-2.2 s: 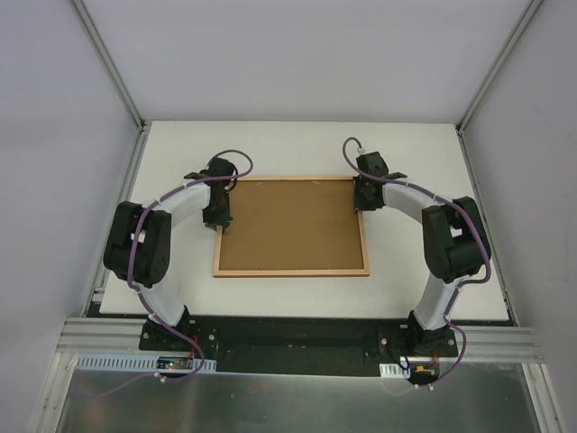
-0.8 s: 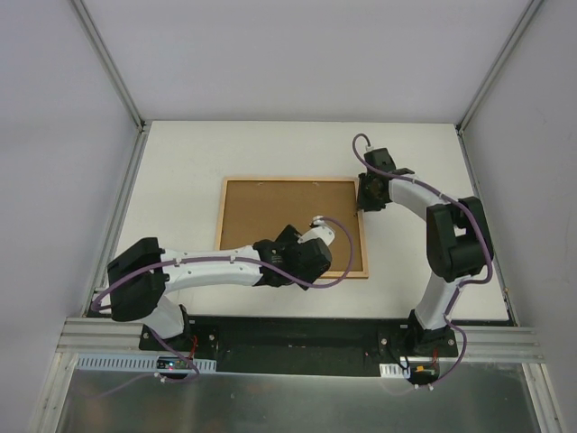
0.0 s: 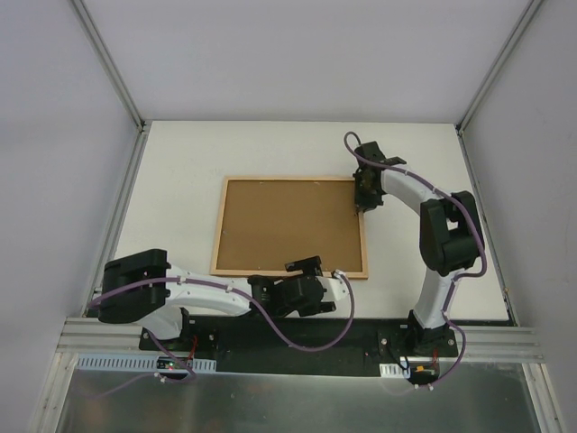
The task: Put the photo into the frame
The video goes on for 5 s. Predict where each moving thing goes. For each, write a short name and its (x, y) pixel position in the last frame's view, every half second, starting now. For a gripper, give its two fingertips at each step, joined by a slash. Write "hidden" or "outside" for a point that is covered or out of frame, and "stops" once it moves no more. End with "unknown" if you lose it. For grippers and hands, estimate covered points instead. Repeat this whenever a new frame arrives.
wooden picture frame with photo: (291, 224) (297, 222) (297, 222) (296, 222) (297, 215) (293, 186) (287, 158) (281, 177) (290, 199) (300, 220) (300, 225)
robot's left gripper: (308, 264)/(317, 294) (322, 265)/(328, 292) (319, 253)/(324, 272) (317, 257)/(318, 261) (326, 239)/(327, 243) (322, 167)/(327, 174) (293, 126)/(300, 130) (256, 126)/(261, 124) (267, 177)/(270, 174) (262, 188)/(267, 183) (236, 197)/(251, 188)
robot's right gripper: (362, 210)/(363, 210) (369, 207)/(369, 207) (369, 206)/(369, 206) (369, 205)/(370, 205) (376, 177)/(404, 181) (419, 165)/(449, 176) (410, 175)/(438, 186) (397, 187)/(424, 196) (376, 206)/(399, 215) (366, 212)/(387, 220) (355, 225)/(378, 232)

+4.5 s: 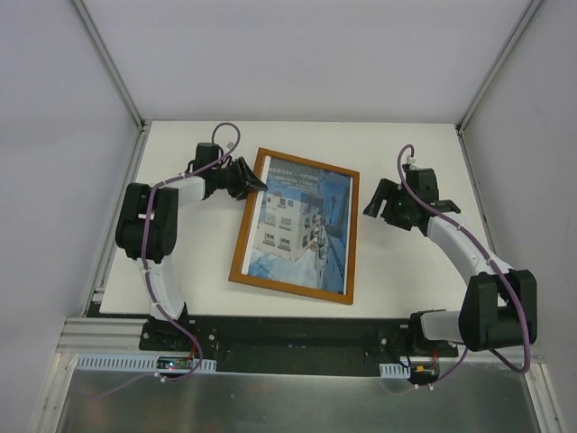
wooden picture frame with photo: (301, 221) (300, 225) (298, 229) (298, 229) (298, 229) (298, 229) (307, 231) (314, 218) (315, 217) (315, 217) (312, 213)
robot's left gripper: (260, 191)/(266, 185) (233, 196)/(247, 187) (221, 235)/(222, 234) (222, 237)/(223, 237) (226, 246)/(227, 245) (229, 263)/(231, 262) (270, 278)/(271, 278) (282, 239)/(284, 238) (232, 182)/(232, 181) (236, 189)/(236, 188) (238, 201)/(239, 201)
robot's right gripper: (365, 212)/(387, 221) (355, 227)/(378, 234) (351, 246)/(365, 248) (365, 252)/(368, 252) (368, 223)/(368, 224) (359, 199)/(359, 199) (333, 181)/(334, 181) (347, 183)/(351, 183) (380, 238)/(380, 238) (382, 260)/(382, 260) (381, 245)/(381, 245)

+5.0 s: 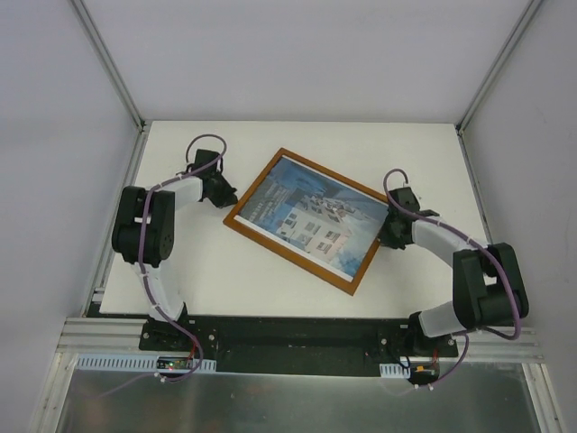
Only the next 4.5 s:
robot's left gripper: (238, 203)/(239, 202) (255, 261)/(256, 260) (251, 239)/(252, 239) (237, 177)/(238, 177) (239, 194)/(240, 193) (239, 212)/(240, 212) (253, 239)/(254, 238) (251, 237)/(251, 237) (242, 219)/(247, 216) (215, 212)/(243, 205)
robot's right gripper: (382, 243)/(382, 243) (381, 188)/(381, 188) (383, 184)/(383, 184) (390, 244)/(390, 244) (379, 251)/(379, 251) (373, 230)/(373, 230) (367, 217)/(367, 217) (367, 236)/(367, 236) (376, 216)/(381, 218) (383, 204)/(411, 214)

